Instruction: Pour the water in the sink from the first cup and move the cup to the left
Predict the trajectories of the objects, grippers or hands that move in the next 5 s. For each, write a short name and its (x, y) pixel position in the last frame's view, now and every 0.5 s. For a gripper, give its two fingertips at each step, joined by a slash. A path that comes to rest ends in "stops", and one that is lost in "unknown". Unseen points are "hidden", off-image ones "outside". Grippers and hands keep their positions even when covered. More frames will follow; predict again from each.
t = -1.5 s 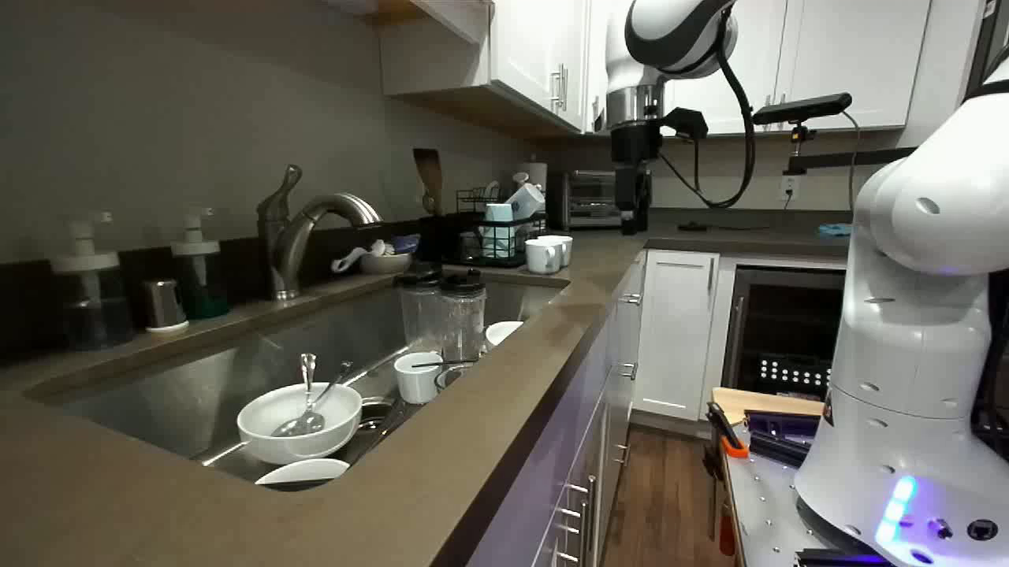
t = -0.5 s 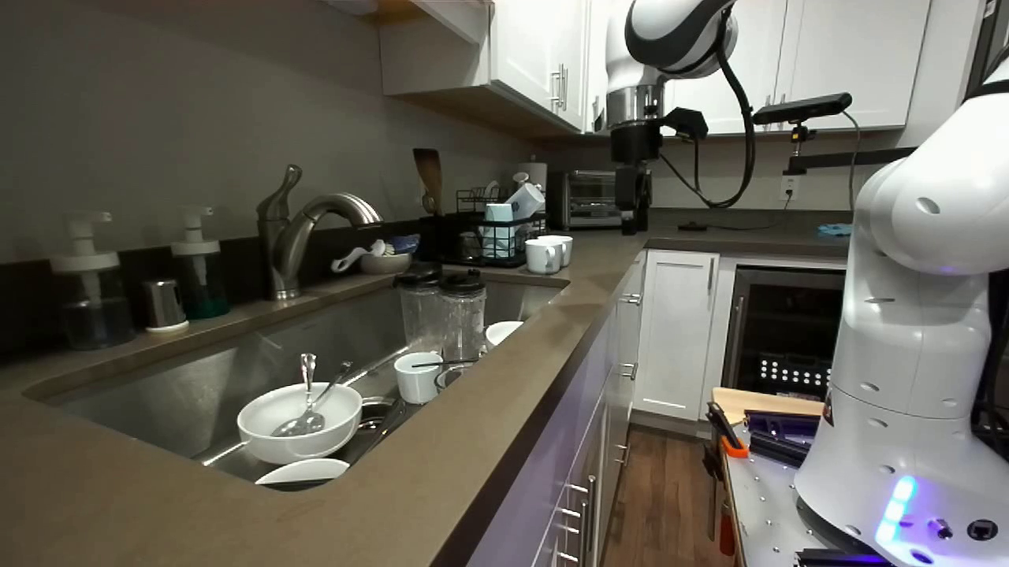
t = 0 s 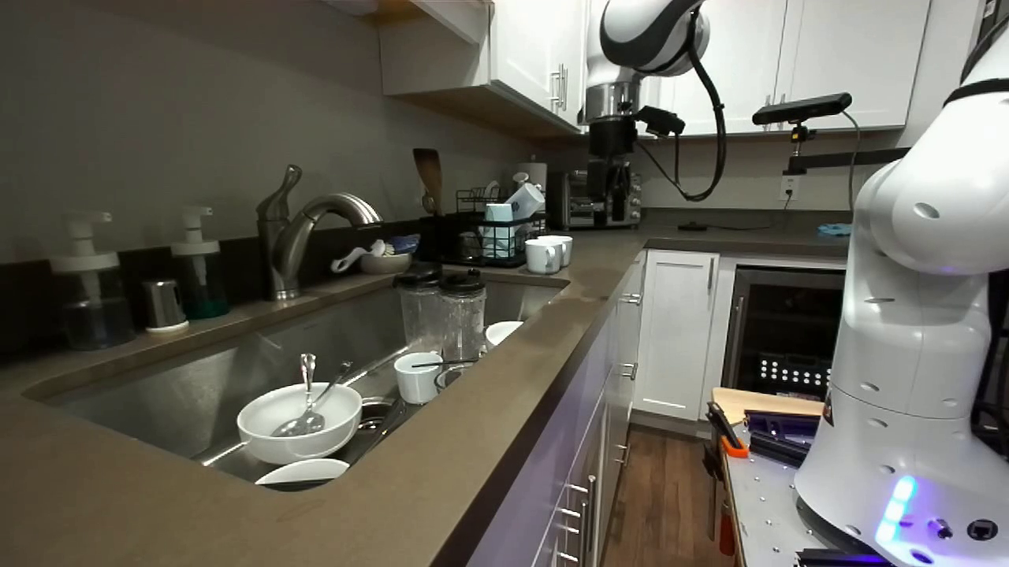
gripper: (618, 222)/(600, 226) (601, 237)/(570, 241) (596, 237)/(562, 239) (582, 243)/(544, 244) (586, 249)/(547, 253) (578, 252)/(539, 255) (566, 251)/(529, 252) (564, 256)/(527, 256) (566, 258)/(530, 259) (567, 259)/(530, 260) (564, 264)/(538, 265)

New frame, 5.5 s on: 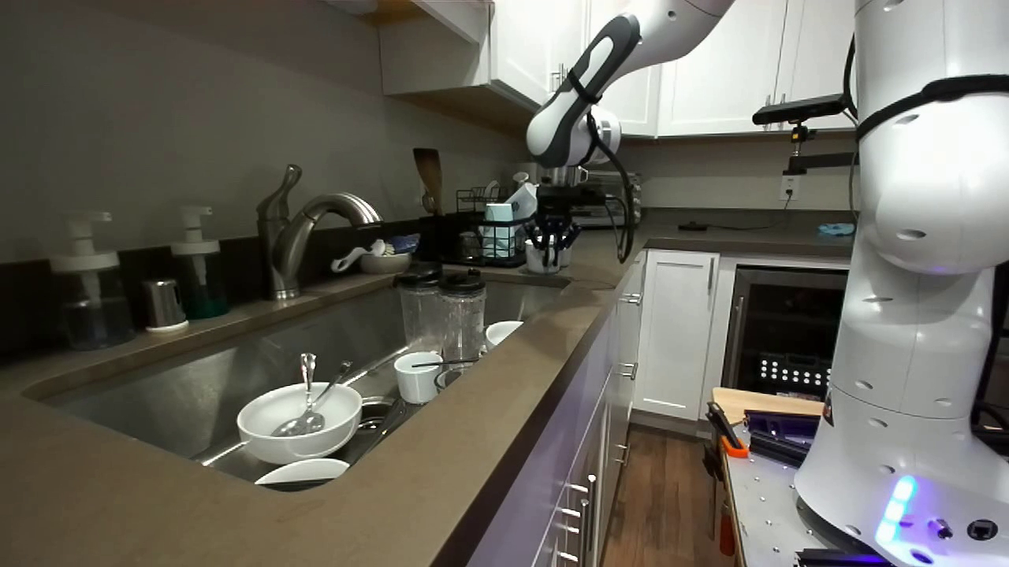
white cup: (544, 257) (542, 257) (541, 257) (543, 257) (545, 257) (535, 250) (525, 244) (515, 238) (507, 244) (500, 250) (500, 257)
gripper: (553, 266)/(545, 266) (558, 265)/(538, 266) (551, 267)/(544, 267) (551, 267)/(545, 267) (555, 267)/(549, 268) (559, 264)/(552, 265) (548, 253)/(541, 253) (535, 249)/(528, 250) (532, 257)/(527, 259) (531, 260)/(527, 262) (531, 266)/(528, 268)

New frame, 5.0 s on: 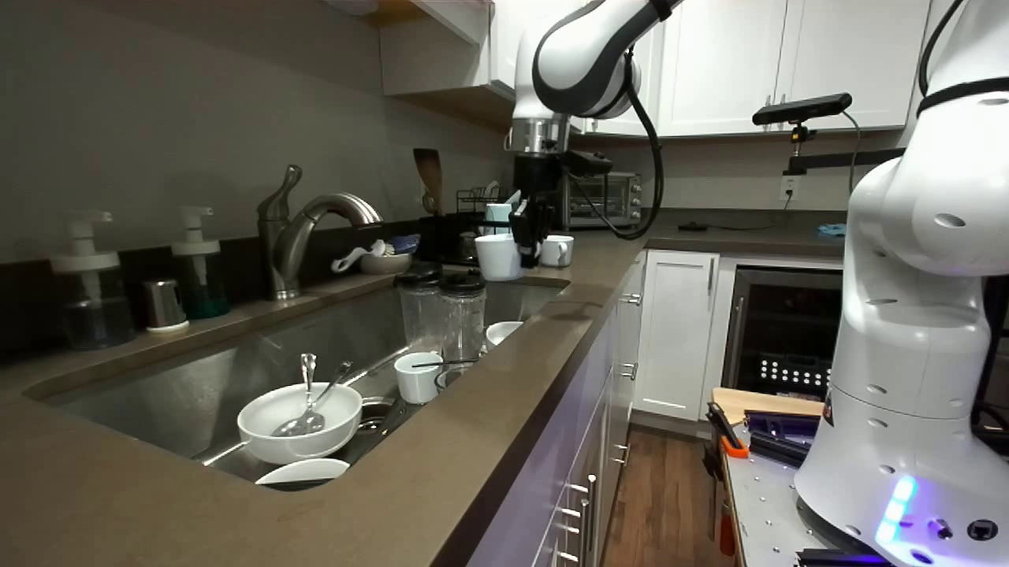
white cup: (500, 257) (484, 261) (467, 250) (466, 250) (472, 247) (476, 244) (469, 250) (453, 238) (455, 225) (463, 219) (472, 217)
gripper: (531, 266)/(528, 268) (517, 269)/(515, 271) (499, 256)/(499, 259) (500, 257)/(500, 260) (498, 246)/(500, 250) (511, 233)/(515, 238) (501, 234)/(505, 239) (475, 220)/(480, 225) (475, 202)/(480, 207) (483, 194)/(489, 199) (495, 192)/(501, 197)

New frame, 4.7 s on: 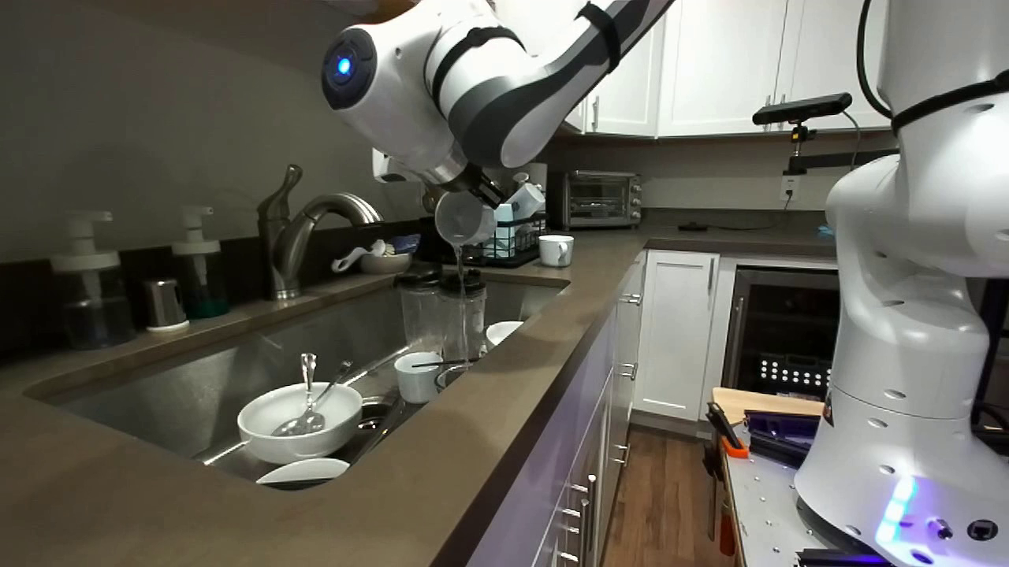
white cup: (465, 217) (476, 216) (484, 214) (488, 210) (492, 206) (487, 224) (475, 238) (463, 253) (432, 269) (382, 286) (325, 298)
gripper: (487, 192)/(493, 197) (499, 192)/(505, 197) (506, 186)/(512, 191) (511, 181)/(517, 187) (515, 176)/(521, 182) (509, 193)/(514, 199) (498, 222)/(504, 228) (489, 229)/(495, 235) (460, 247)/(467, 253) (417, 268)/(425, 274) (371, 284)/(380, 291)

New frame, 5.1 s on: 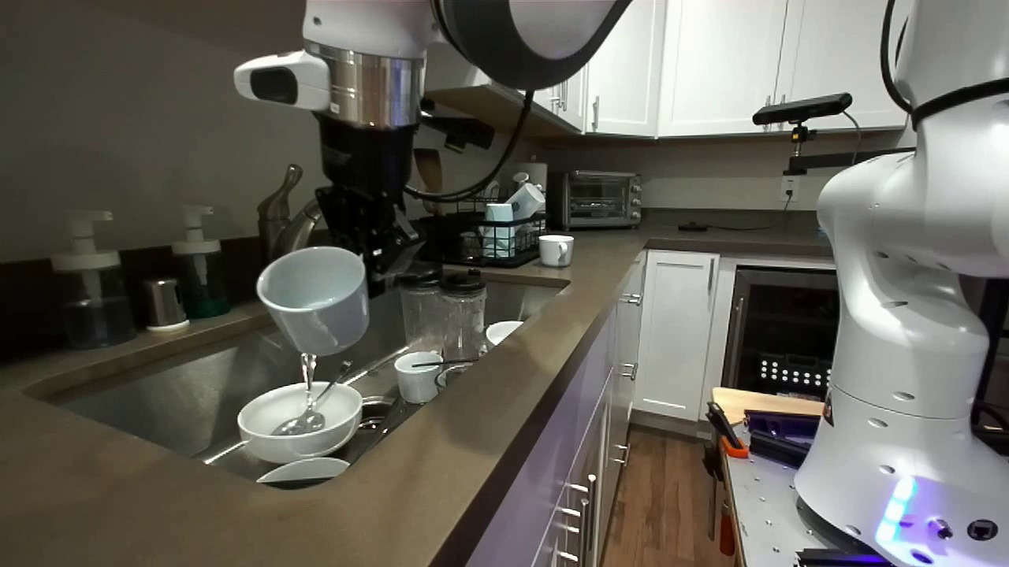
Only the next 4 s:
white cup: (317, 299) (244, 336) (161, 385) (80, 427) (47, 452) (44, 465) (38, 470) stops
gripper: (365, 287)/(373, 293) (314, 315)/(325, 322) (255, 364)/(266, 372) (184, 409)/(194, 417) (158, 420)/(168, 428) (165, 435)/(174, 443) (148, 427)/(169, 446) (130, 396)/(174, 436) (163, 355)/(213, 392)

